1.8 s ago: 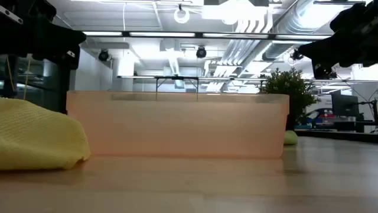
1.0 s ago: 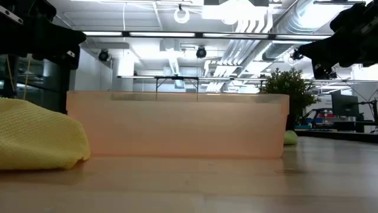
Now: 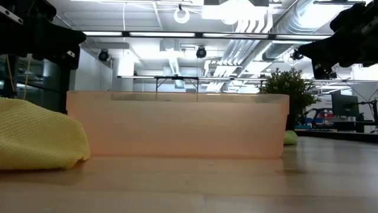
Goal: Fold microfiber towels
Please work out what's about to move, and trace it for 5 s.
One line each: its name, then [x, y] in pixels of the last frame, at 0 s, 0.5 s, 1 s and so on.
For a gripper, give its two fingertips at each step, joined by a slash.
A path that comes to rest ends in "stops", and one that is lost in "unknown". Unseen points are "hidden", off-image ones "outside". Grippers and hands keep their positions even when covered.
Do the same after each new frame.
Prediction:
robot's left gripper: [85, 38]/[85, 37] [85, 38]/[85, 38] [85, 37]/[85, 37] [85, 38]/[85, 38] [85, 38]/[85, 38] [85, 38]/[85, 37] [85, 36]/[85, 36] [85, 37]/[85, 37] [85, 36]/[85, 36] [90, 11]/[90, 10] [117, 24]/[117, 24]
robot's right gripper: [298, 51]/[298, 51] [298, 51]/[298, 51] [298, 51]/[298, 51] [298, 51]/[298, 51] [298, 51]/[298, 51] [298, 51]/[298, 51] [298, 51]/[298, 51] [298, 51]/[298, 51] [298, 51]/[298, 51] [294, 23]/[294, 23] [257, 56]/[257, 56]

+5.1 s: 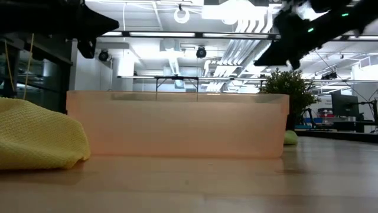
green microfiber towel: [265, 136] [265, 136] [265, 136] [265, 136] [241, 117] [217, 99] [216, 98] [216, 98] [202, 98] [187, 98] [174, 99]
robot's left gripper: [120, 25]/[120, 25] [121, 30]/[121, 30] [121, 31]/[121, 31] [121, 31]/[121, 31] [125, 25]/[125, 25] [151, 47]/[151, 47] [187, 86]/[190, 86] [199, 100]/[204, 99] [194, 93]/[194, 93] [168, 78]/[168, 78] [170, 58]/[170, 58]
robot's right gripper: [252, 70]/[253, 71] [248, 118]/[256, 119] [249, 133]/[258, 133] [249, 132]/[252, 132] [236, 84]/[236, 84] [221, 57]/[221, 57] [220, 56]/[220, 56] [220, 56]/[220, 56] [220, 56]/[220, 56] [224, 65]/[226, 68] [223, 65]/[224, 70]

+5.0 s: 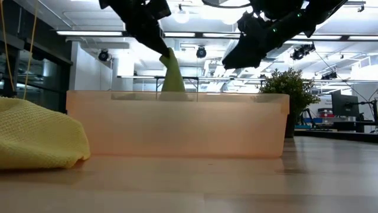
green microfiber towel: [174, 99] [169, 104] [183, 80] [182, 96] [181, 84] [172, 97] [164, 107] [174, 74] [174, 67] [174, 63] [175, 63]
robot's left gripper: [170, 58]/[170, 58] [165, 59]/[165, 59] [161, 16]/[161, 16] [161, 41]/[161, 41] [178, 20]/[178, 20] [175, 15]/[175, 15] [163, 63]/[163, 63] outside outside outside outside
robot's right gripper: [223, 65]/[224, 70] [214, 81]/[214, 81] [213, 77]/[212, 79] [219, 66]/[214, 73] [214, 70]/[211, 74] [212, 72]/[211, 73] [215, 75]/[213, 76] [212, 69]/[210, 71] [212, 60]/[208, 64] [209, 48]/[204, 53] [200, 54]/[196, 58]

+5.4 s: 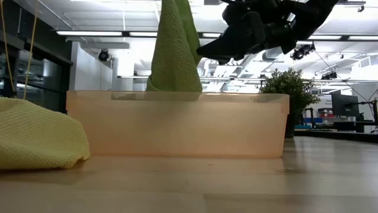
green microfiber towel: [175, 63] [190, 62] [196, 70] [200, 71] [203, 91] [201, 106] [200, 117] [200, 118] [201, 117] hidden hidden
robot's left gripper: outside [170, 3]/[170, 3] [161, 32]/[161, 32] [165, 34]/[165, 34] [162, 56]/[162, 56] [161, 80]/[161, 80] [153, 106]/[153, 106] [145, 106]/[145, 106] [154, 90]/[154, 90] [160, 108]/[160, 108] [157, 120]/[157, 120]
robot's right gripper: [198, 52]/[198, 53] [218, 45]/[218, 45] [227, 36]/[227, 36] [233, 34]/[233, 34] [231, 54]/[231, 54] [235, 83]/[235, 83] [248, 91]/[248, 91] [259, 94]/[259, 94] [250, 96]/[250, 96] [246, 115]/[246, 115] [250, 120]/[250, 120]

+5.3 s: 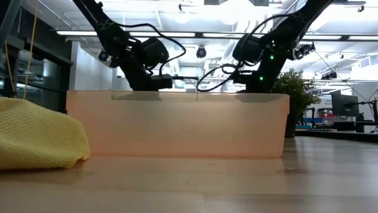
robot's left gripper: [159, 118]/[160, 118] [157, 97]/[158, 102] [155, 94]/[157, 96] [167, 88]/[170, 88] [168, 87]/[171, 86] [165, 92]/[169, 91] [165, 94]/[168, 92] [164, 95]/[167, 93] [163, 95]/[166, 94] [162, 95]/[165, 95] [153, 107]/[157, 108]
robot's right gripper: [246, 117]/[246, 117] [234, 107]/[238, 106] [237, 110]/[241, 110] [229, 105]/[233, 105] [234, 110]/[239, 111] [246, 129]/[252, 131] [245, 128]/[250, 131] [233, 117]/[233, 117] [223, 96]/[223, 96] [246, 116]/[246, 116] [236, 115]/[240, 116]

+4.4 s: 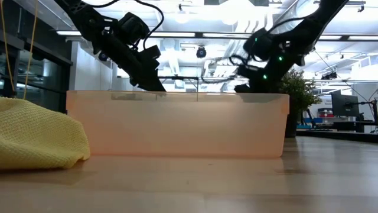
robot's left gripper: [162, 95]/[166, 95] [156, 99]/[161, 100] [152, 127]/[152, 127] [120, 132]/[120, 132] [129, 130]/[129, 130] [130, 130]/[130, 130] [119, 127]/[119, 127] [157, 122]/[157, 122] [149, 133]/[149, 133] [136, 133]/[136, 133] [118, 133]/[118, 133]
robot's right gripper: [243, 112]/[243, 112] [240, 117]/[242, 117] [225, 106]/[232, 109] [224, 106]/[231, 110] [218, 117]/[221, 119] [220, 138]/[220, 138] [253, 138]/[253, 138] [256, 131]/[256, 131] [270, 139]/[270, 139] [287, 142]/[287, 142] [291, 137]/[291, 137]

